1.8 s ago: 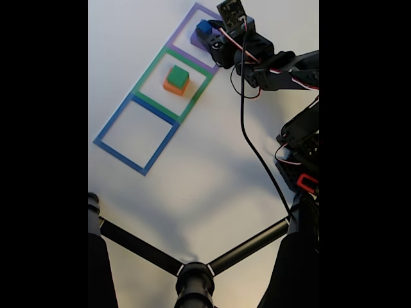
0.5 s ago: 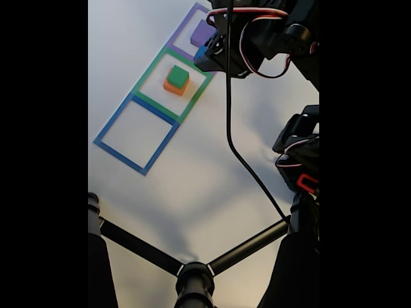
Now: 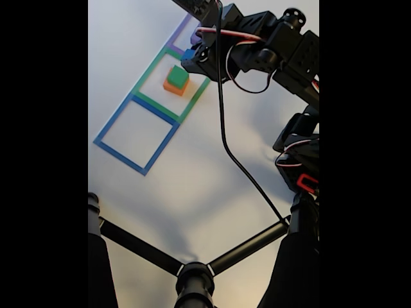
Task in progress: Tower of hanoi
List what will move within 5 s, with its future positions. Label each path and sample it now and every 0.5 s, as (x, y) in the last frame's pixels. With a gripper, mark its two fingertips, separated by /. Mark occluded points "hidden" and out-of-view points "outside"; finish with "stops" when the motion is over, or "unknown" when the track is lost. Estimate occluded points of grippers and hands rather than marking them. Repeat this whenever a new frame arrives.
small blue cube: (189, 58) (182, 64) (183, 64) (181, 64) (180, 65) (181, 67) stops
black robot gripper: (192, 49)/(182, 62) (184, 55)/(174, 69) (185, 55)/(175, 67) (183, 55)/(174, 67) (183, 56)/(173, 68) (184, 59)/(175, 71) (186, 53)/(177, 65) (191, 33)/(181, 46) (196, 14)/(186, 28) (221, 9)/(210, 19) (245, 3)/(234, 9)

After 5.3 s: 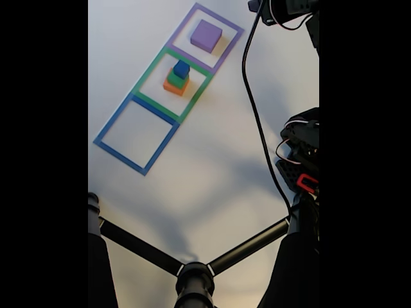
black robot gripper: (260, 0)/(249, 3) (247, 8)/(219, 22) (238, 12)/(198, 38) (239, 13)/(196, 44) (243, 15)/(201, 44) (240, 16)/(198, 46) (237, 17)/(196, 47) (235, 17)/(194, 47) (232, 18)/(193, 47) (229, 19)/(191, 46) (226, 20)/(190, 44)

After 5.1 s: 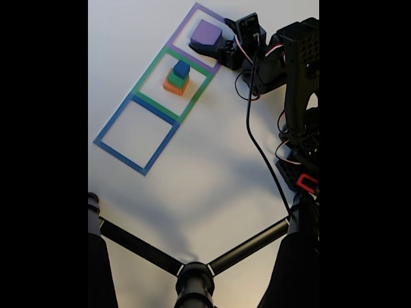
large purple block: (206, 36) (211, 31) (210, 23) (205, 13) (201, 3) hidden (189, 39) (181, 86) (164, 107) (153, 116) (148, 120)
black robot gripper: (225, 21)/(190, 44) (225, 20)/(195, 36) (222, 15)/(195, 28) (218, 8)/(191, 20) (214, 1)/(187, 12) (201, 3)/(176, 9) (197, 23)/(176, 58) (187, 66)/(174, 107) (166, 90)/(157, 124) (156, 100)/(146, 132) (151, 105)/(142, 136)

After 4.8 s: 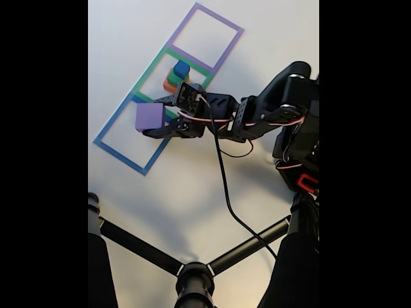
large purple block: (150, 117) (146, 125) (140, 128) (141, 128) stops
black robot gripper: (153, 101)/(143, 133) (148, 110)/(140, 140) (142, 112)/(134, 142) (141, 113)/(134, 145) (140, 113)/(134, 147) (133, 113)/(127, 149) (122, 110)/(117, 144) (130, 96)/(127, 112) (182, 68)/(178, 80) (227, 43)/(222, 52) (223, 49)/(211, 65)

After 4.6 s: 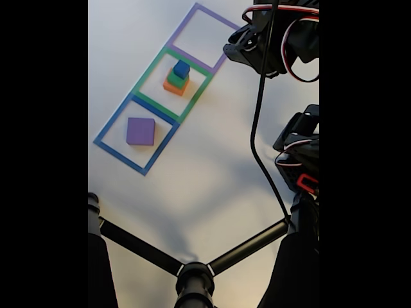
black robot gripper: (229, 40)/(224, 49) (221, 51)/(207, 69) (212, 57)/(191, 85) (205, 56)/(181, 90) (201, 59)/(177, 91) (193, 60)/(171, 93) (186, 61)/(166, 94) (185, 60)/(164, 92) (185, 61)/(166, 89) (184, 60)/(168, 82) (184, 60)/(172, 76)

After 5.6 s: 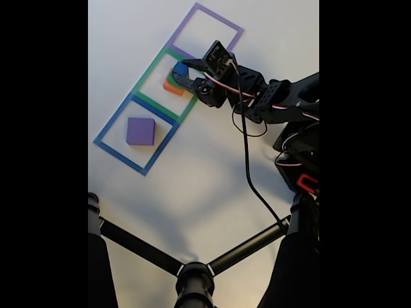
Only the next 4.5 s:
small blue cube: (180, 70) (161, 57) (192, 56) (219, 73) (188, 105) (155, 120) (142, 123) (144, 127) (141, 126) (140, 126)
black robot gripper: (182, 62)/(173, 74) (162, 47)/(152, 62) (193, 45)/(183, 63) (219, 61)/(210, 82) (187, 94)/(180, 113) (152, 111)/(148, 129) (140, 114)/(135, 131) (141, 118)/(137, 134) (139, 117)/(135, 133) (138, 116)/(132, 142)

